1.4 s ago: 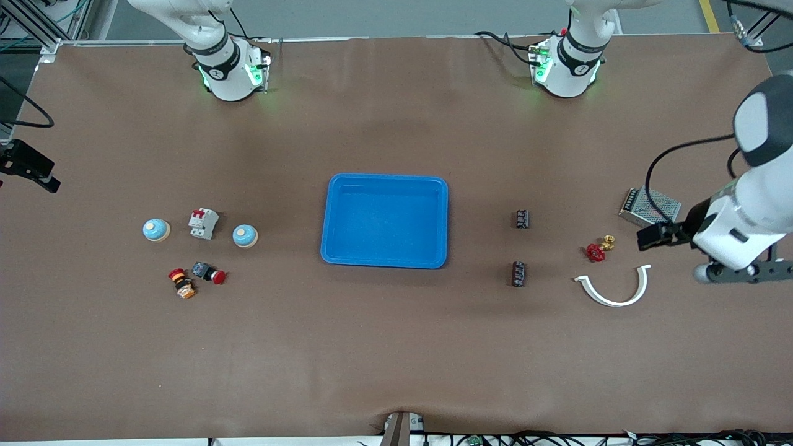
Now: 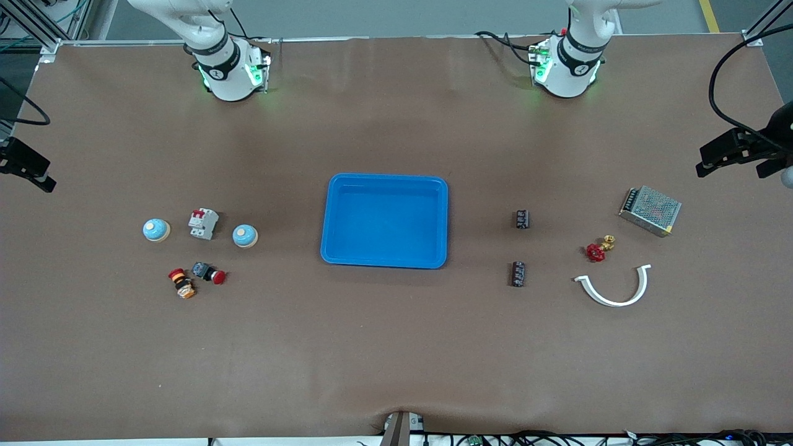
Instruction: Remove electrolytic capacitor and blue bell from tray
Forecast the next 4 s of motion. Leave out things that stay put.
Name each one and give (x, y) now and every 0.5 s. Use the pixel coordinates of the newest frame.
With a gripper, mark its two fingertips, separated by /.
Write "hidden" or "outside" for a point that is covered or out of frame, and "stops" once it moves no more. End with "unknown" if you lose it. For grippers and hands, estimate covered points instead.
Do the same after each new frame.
robot's left gripper: (700, 173)/(755, 173) (701, 173)/(757, 174) (704, 169)/(759, 169) (704, 171)/(759, 171) (700, 179)/(755, 180) (695, 189)/(751, 191) stops

